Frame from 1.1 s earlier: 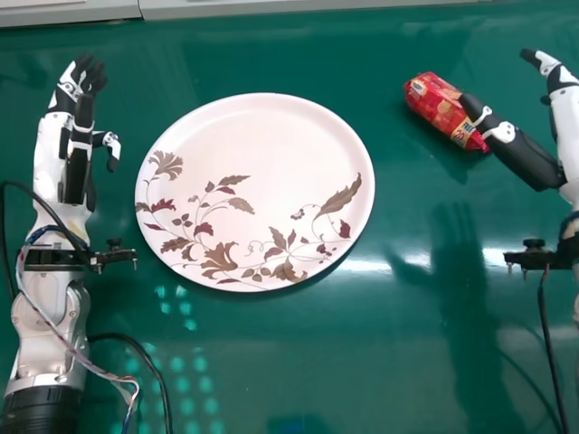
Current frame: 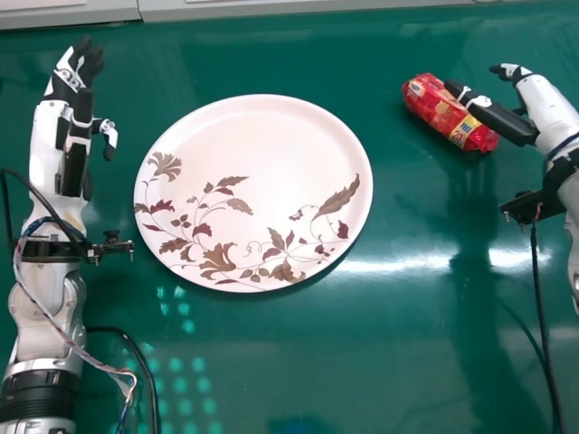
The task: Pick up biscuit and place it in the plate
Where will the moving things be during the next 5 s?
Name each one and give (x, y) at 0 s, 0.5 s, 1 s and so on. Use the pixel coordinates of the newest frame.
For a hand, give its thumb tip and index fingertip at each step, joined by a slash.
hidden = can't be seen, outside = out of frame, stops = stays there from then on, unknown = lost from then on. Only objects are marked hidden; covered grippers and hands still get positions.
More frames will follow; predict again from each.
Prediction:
red biscuit packet: (450, 112) (450, 112) (450, 112) (450, 112) (450, 112) (450, 112) (451, 111) (452, 107) (454, 101) (452, 92) (450, 82)
right robot hand: (447, 84)/(491, 69) (441, 100)/(483, 88) (433, 115)/(476, 100) (431, 121)/(477, 104) (432, 125)/(479, 105) (434, 125)/(479, 104) (436, 126)/(480, 103) (440, 125)/(480, 100) (446, 123)/(480, 96) (440, 112)/(480, 89) (433, 101)/(480, 81)

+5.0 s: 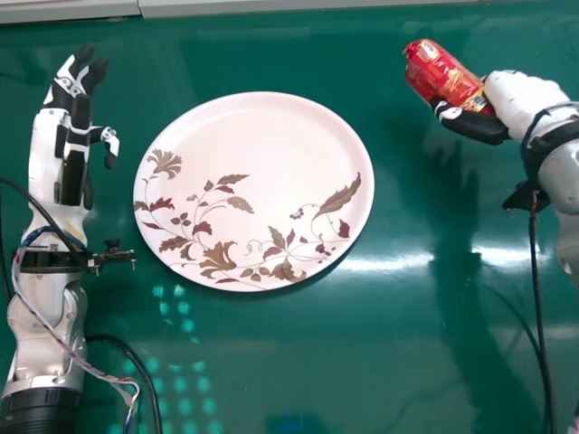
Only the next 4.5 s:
red biscuit packet: (450, 82) (402, 45) (304, 72) (253, 102) (243, 110) (236, 124) (242, 163) stops
left robot hand: (82, 96)/(90, 46) (87, 93)/(93, 48) (89, 89)/(97, 46) (91, 87)/(100, 45) (93, 85)/(100, 43) (94, 84)/(101, 41) (95, 82)/(101, 41) (101, 84)/(103, 38) (118, 91)/(113, 39) (103, 89)/(100, 34)
right robot hand: (433, 101)/(480, 81) (386, 69)/(436, 34) (295, 99)/(338, 56) (249, 127)/(285, 85) (239, 133)/(274, 93) (232, 140)/(264, 99) (236, 152)/(261, 97) (275, 93)/(311, 42) (396, 55)/(414, 33) (459, 73)/(460, 48)

